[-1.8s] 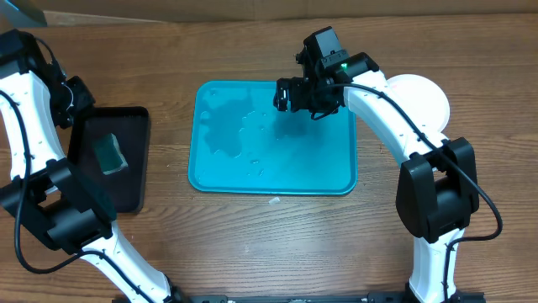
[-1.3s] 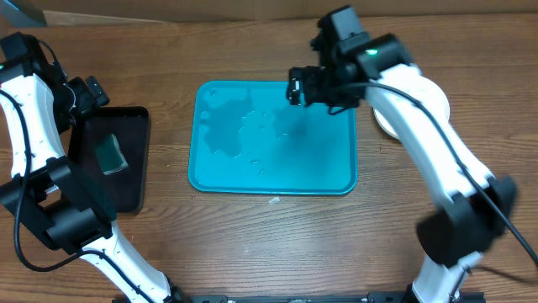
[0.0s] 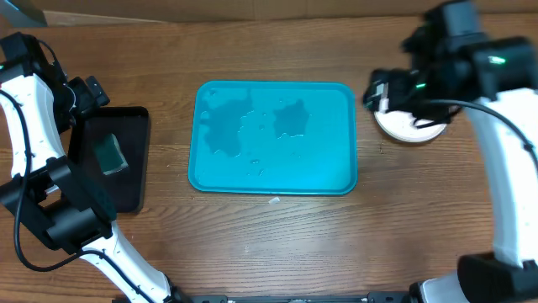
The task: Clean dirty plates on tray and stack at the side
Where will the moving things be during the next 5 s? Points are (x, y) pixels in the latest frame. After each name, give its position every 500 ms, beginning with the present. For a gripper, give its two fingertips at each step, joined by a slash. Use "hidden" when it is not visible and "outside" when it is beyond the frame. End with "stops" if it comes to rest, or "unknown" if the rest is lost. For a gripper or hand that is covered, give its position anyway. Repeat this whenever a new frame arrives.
robot's left gripper: (72, 127)/(106, 104) (72, 127)/(106, 104) (72, 127)/(106, 104) (72, 127)/(106, 104) (72, 127)/(106, 104) (72, 127)/(106, 104) (72, 127)/(106, 104) (72, 127)/(106, 104) (71, 127)/(105, 104) (89, 144)/(125, 122) (110, 120)/(151, 104)
robot's right gripper: (369, 98)/(415, 105) (381, 89)/(428, 83) (389, 138)/(437, 126) (385, 164)/(432, 151) (388, 170)/(435, 158) (387, 173)/(431, 167) stops

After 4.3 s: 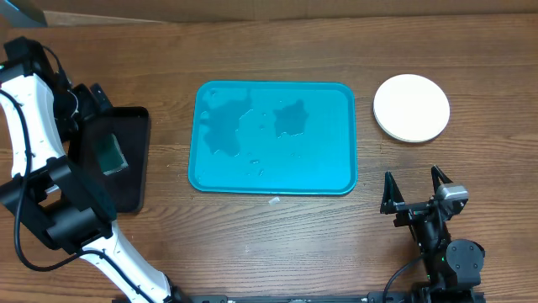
robot's left gripper: (78, 138)/(112, 114) (105, 136)/(144, 119) (133, 115)/(176, 106) (141, 142)/(185, 137) (144, 165)/(189, 163) (146, 180)/(189, 176) (150, 179)/(194, 177) stops

